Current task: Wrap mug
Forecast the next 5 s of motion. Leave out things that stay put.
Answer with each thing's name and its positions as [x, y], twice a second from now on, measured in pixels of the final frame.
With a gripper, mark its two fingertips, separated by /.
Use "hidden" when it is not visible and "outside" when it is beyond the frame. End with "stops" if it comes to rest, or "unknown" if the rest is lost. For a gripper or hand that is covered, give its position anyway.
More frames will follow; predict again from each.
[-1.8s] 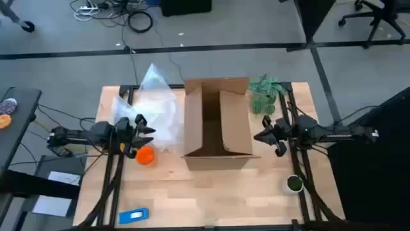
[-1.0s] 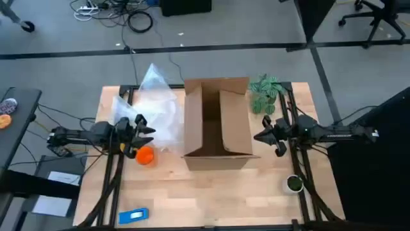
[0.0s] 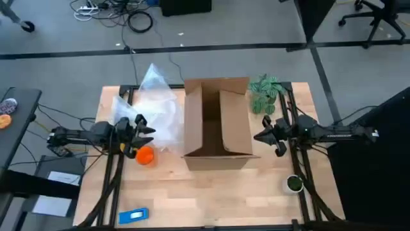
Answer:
left gripper: [154, 139]/[156, 131] [154, 139]/[156, 131] [154, 139]/[156, 131] [154, 139]/[156, 131] [154, 139]/[156, 131] [154, 139]/[156, 131] [154, 139]/[156, 131] [154, 139]/[156, 131] [154, 139]/[156, 131] [152, 138]/[154, 130] [142, 133]/[146, 125]

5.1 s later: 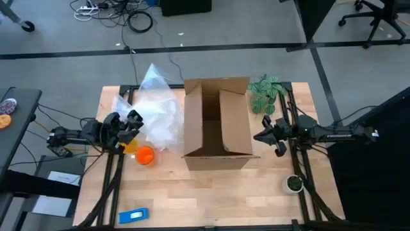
left gripper: [140, 132]/[143, 124] [142, 137]/[145, 130] [156, 137]/[159, 128] [157, 140]/[158, 134] [157, 143]/[158, 140] [154, 149]/[155, 146] [153, 151]/[153, 147] [156, 151]/[156, 148] [155, 160]/[156, 154] [148, 163]/[153, 155] [146, 162]/[152, 155]

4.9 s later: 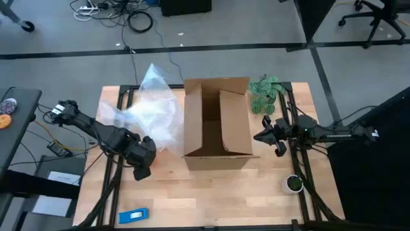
right gripper: [254, 137]/[254, 138] [254, 136]/[254, 137] [255, 135]/[255, 136] [256, 133]/[256, 134] [255, 135]/[255, 136] [252, 139]/[252, 140] [250, 139]/[250, 140] [248, 137]/[248, 138] [245, 137]/[245, 138] [245, 137]/[245, 138] [239, 137]/[239, 139]

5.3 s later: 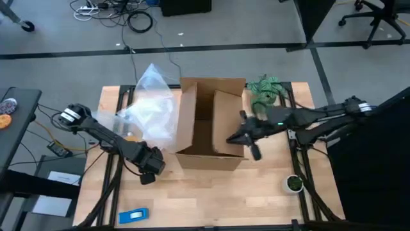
cardboard box: [211, 123] [223, 112] [230, 105] [230, 106] [227, 99] [224, 94] [223, 92] stops
left gripper: [148, 166]/[154, 158] [148, 166]/[154, 158] [148, 166]/[154, 158] [148, 166]/[154, 158] [149, 167]/[155, 159] [151, 168]/[156, 159] [151, 168]/[157, 158] [151, 168]/[157, 157] [156, 162]/[157, 152] [167, 163]/[169, 154] [172, 165]/[174, 157]
right gripper: [226, 141]/[226, 142] [237, 122]/[237, 124] [258, 136]/[259, 138] [282, 178]/[284, 179] [257, 154]/[258, 155] [236, 135]/[236, 136] [231, 140]/[231, 141] [226, 145]/[226, 147] [223, 140]/[223, 141] stops

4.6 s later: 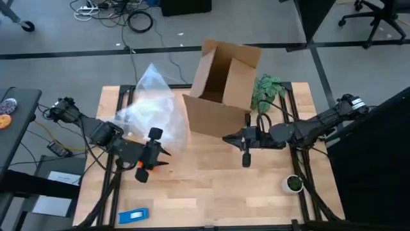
left gripper: [169, 164]/[172, 155] [172, 166]/[175, 158] [176, 167]/[178, 160] [176, 167]/[178, 159] [176, 167]/[178, 159] [176, 167]/[178, 158] [176, 167]/[178, 158] [177, 159]/[177, 151] [172, 127]/[170, 120] [154, 127]/[152, 118] [148, 135]/[148, 126]
right gripper: [222, 138]/[222, 139] [222, 138]/[222, 139] [222, 137]/[222, 139] [222, 137]/[222, 139] [222, 137]/[222, 139] [222, 137]/[222, 139] [222, 134]/[223, 136] [223, 139]/[223, 141] [228, 157]/[228, 159] [224, 163]/[225, 168] [221, 165]/[222, 173]

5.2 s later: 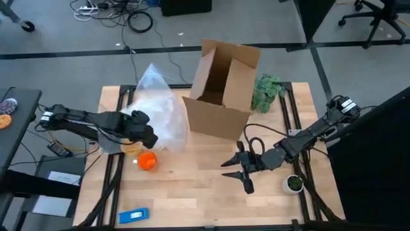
bubble wrap sheet: [157, 112] [157, 111] [169, 125] [186, 144] [188, 158] [172, 164] [181, 172] [183, 179] [181, 182] [179, 179] [177, 172]
left gripper: [148, 137]/[147, 129] [166, 138]/[166, 134] [180, 136]/[179, 134] [191, 138]/[191, 136] [192, 142]/[192, 140] [184, 145]/[183, 143] [191, 165]/[191, 163] [192, 210]/[192, 208] [181, 212]/[181, 210] [175, 195]/[175, 194] [174, 165]/[173, 163]
right gripper: [220, 166]/[222, 175] [219, 164]/[220, 173] [222, 171]/[224, 179] [233, 181]/[237, 190] [231, 185]/[235, 193] [204, 178]/[205, 185] [212, 201]/[215, 209] [225, 196]/[228, 205] [204, 180]/[204, 188] [200, 176]/[201, 183] [212, 180]/[213, 188]

